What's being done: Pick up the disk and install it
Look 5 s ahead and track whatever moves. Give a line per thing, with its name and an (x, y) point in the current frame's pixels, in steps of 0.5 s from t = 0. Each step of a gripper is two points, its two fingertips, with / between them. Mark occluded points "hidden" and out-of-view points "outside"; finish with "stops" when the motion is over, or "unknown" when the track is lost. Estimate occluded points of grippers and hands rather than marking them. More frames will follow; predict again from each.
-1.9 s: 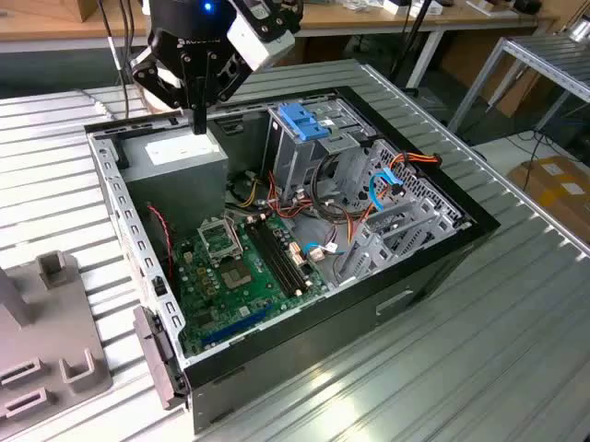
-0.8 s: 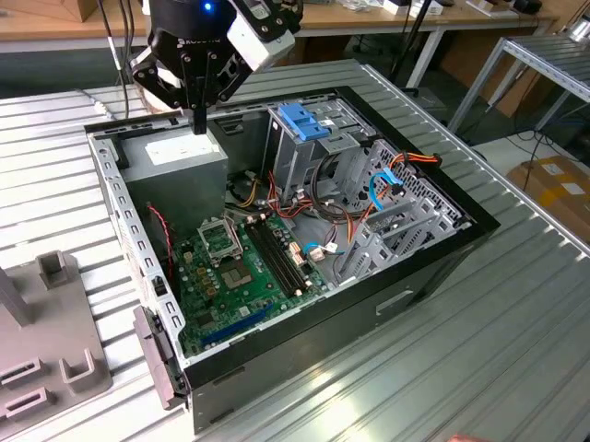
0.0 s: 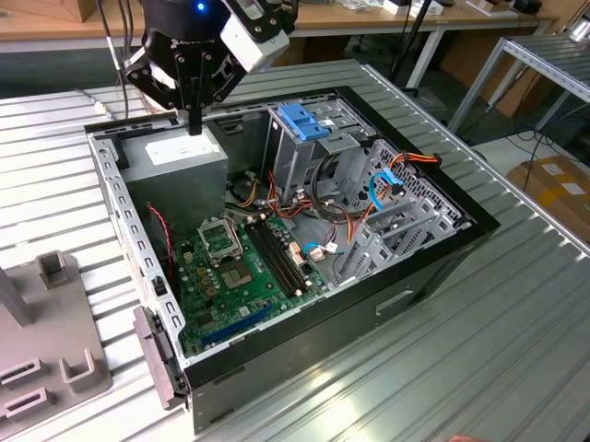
gripper: (194, 134)/(193, 134) (192, 135)/(191, 135) (189, 135)/(189, 135) (187, 136)/(186, 136) (186, 136)/(186, 136) (184, 136)/(184, 136) (182, 137)/(182, 137) (179, 137)/(178, 137) (175, 138)/(175, 138) (172, 139)/(171, 139) (168, 140)/(168, 140)

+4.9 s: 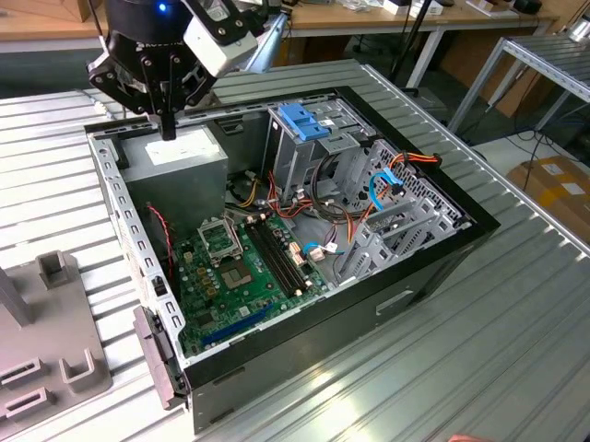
gripper: (169, 140)/(168, 140) (164, 141)/(163, 141) (160, 141)/(159, 142) (152, 143)/(152, 143) (148, 144)/(147, 144) (143, 145)/(143, 145) (138, 146)/(138, 146) (132, 147)/(132, 148) (128, 148)/(127, 148) (122, 150)/(121, 150) (116, 151)/(116, 151)

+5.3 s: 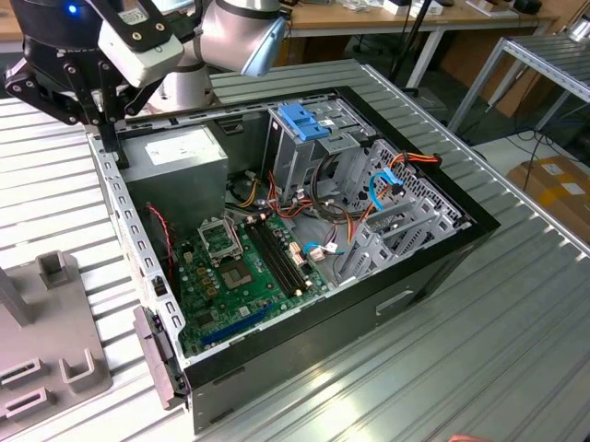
gripper: (113, 152)/(112, 152) (108, 153)/(107, 153) (105, 153)/(104, 153) (102, 154)/(101, 154) (99, 155)/(98, 155) (95, 155)/(94, 156) (91, 156)/(90, 157) (87, 157)/(86, 157) (82, 158)/(82, 158) (80, 159)/(79, 159) (75, 160)/(74, 160)

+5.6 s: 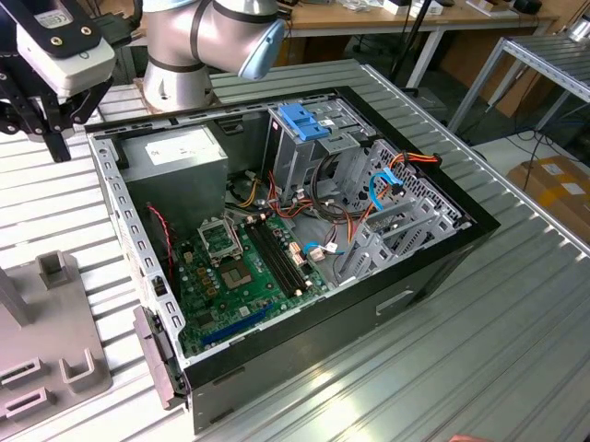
gripper: (65, 162)/(65, 162) (56, 164)/(55, 164) (46, 166)/(45, 166) (40, 168)/(39, 168) (32, 169)/(31, 169) (23, 171)/(23, 171) (17, 173)/(16, 173) (9, 175)/(8, 175) (2, 176)/(2, 176) outside outside

